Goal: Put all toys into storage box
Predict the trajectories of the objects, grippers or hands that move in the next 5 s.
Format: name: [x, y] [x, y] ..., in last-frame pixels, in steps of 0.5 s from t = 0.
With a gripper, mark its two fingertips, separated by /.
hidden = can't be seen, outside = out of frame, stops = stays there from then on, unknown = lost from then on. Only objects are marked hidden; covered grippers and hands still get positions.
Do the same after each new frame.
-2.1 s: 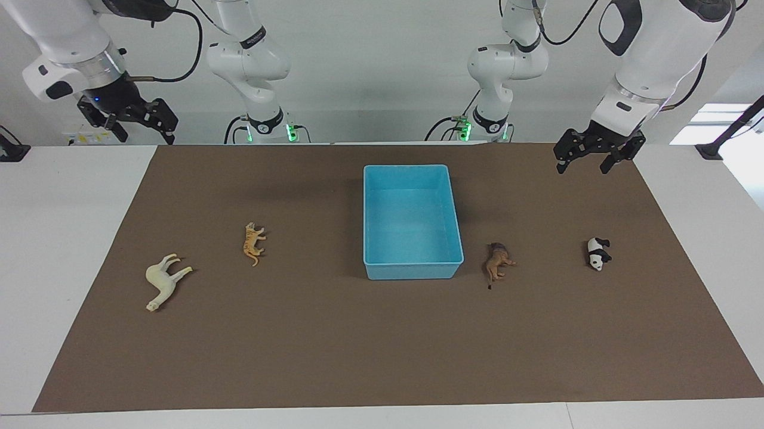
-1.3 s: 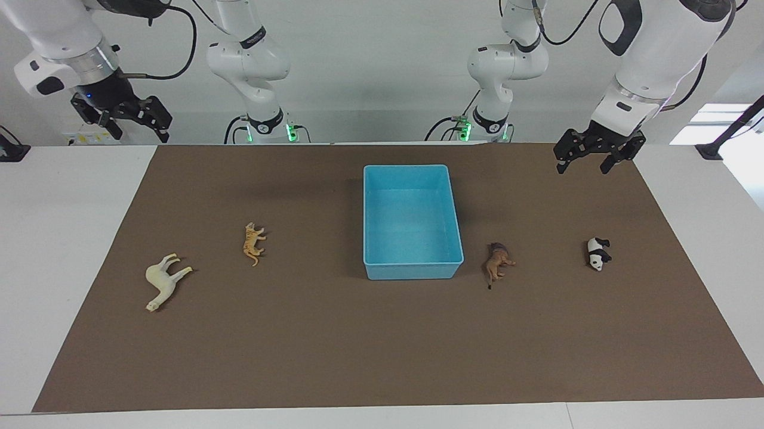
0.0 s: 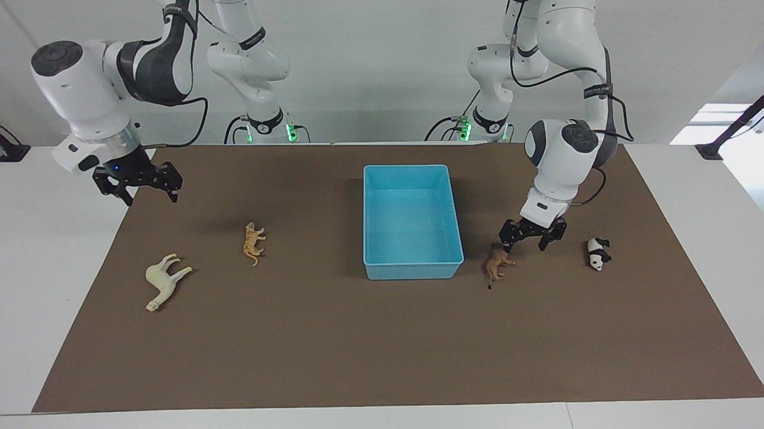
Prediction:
cream toy llama: [165, 280] [165, 280] [165, 280] [164, 280] [164, 280] [159, 279] [148, 271] [167, 237] [321, 203] [404, 216] [418, 238]
brown toy lion: [498, 261] [498, 261] [498, 261] [498, 261] [506, 252] [490, 230] [425, 217] [408, 229] stops
robot's left gripper: [508, 251]/[540, 249] [494, 248]/[525, 247] [486, 252]/[513, 251] [492, 254]/[506, 254] [496, 249]/[511, 249] [493, 218]/[508, 215] [411, 206]/[426, 202] [444, 201]/[476, 192] [564, 211]/[599, 210] [588, 229]/[624, 231] [594, 237]/[628, 238]
robot's right gripper: [131, 203]/[173, 200] [126, 251]/[166, 240] [135, 276]/[171, 263] [141, 280]/[168, 269] [147, 284]/[166, 275] [145, 287]/[164, 278] [123, 272]/[145, 263] [144, 234]/[168, 227] [303, 197]/[325, 195] [388, 213]/[407, 210] [395, 218]/[423, 216]

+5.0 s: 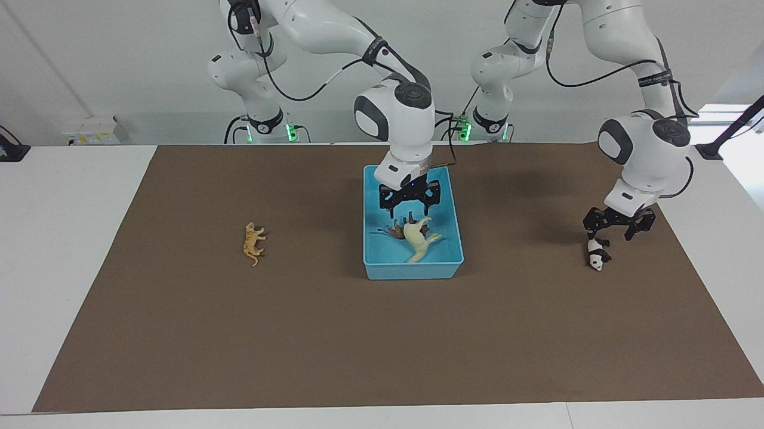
orange toy tiger: [252, 242] [252, 242] [252, 242] [252, 242] [252, 242] [252, 242] [251, 242] [250, 243] [308, 226] [371, 213] [395, 216]
black and white toy panda: [598, 254] [598, 254] [598, 254] [597, 254] [577, 245] [524, 226] [432, 211] [427, 216] stops
robot's left gripper: [592, 238]/[627, 238] [583, 239]/[616, 240] [581, 242]/[612, 243] [585, 246]/[603, 246] [589, 244]/[607, 245] [508, 212]/[527, 208] [415, 203]/[433, 198] [421, 205]/[451, 195] [537, 176]/[573, 169] [550, 173]/[588, 168] [549, 171]/[587, 167]
robot's right gripper: [393, 217]/[424, 215] [340, 223]/[378, 225] [246, 252]/[286, 253] [222, 258]/[257, 257] [231, 248]/[264, 245] [232, 247]/[265, 244] [237, 249]/[260, 246] [243, 250]/[255, 248] [280, 232]/[295, 231] [386, 206]/[399, 203] [391, 204]/[416, 202]

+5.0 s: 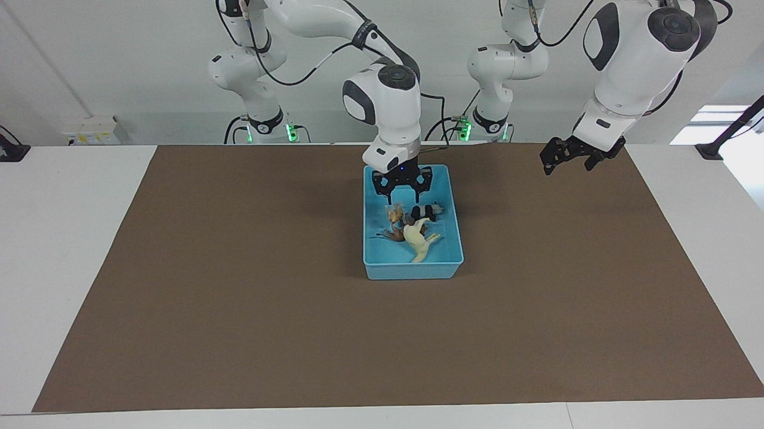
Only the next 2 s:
robot's right gripper: [392, 204]/[415, 202] [350, 217]/[387, 218] [222, 239]/[262, 242] [148, 185]/[189, 187] [122, 145]/[165, 148]

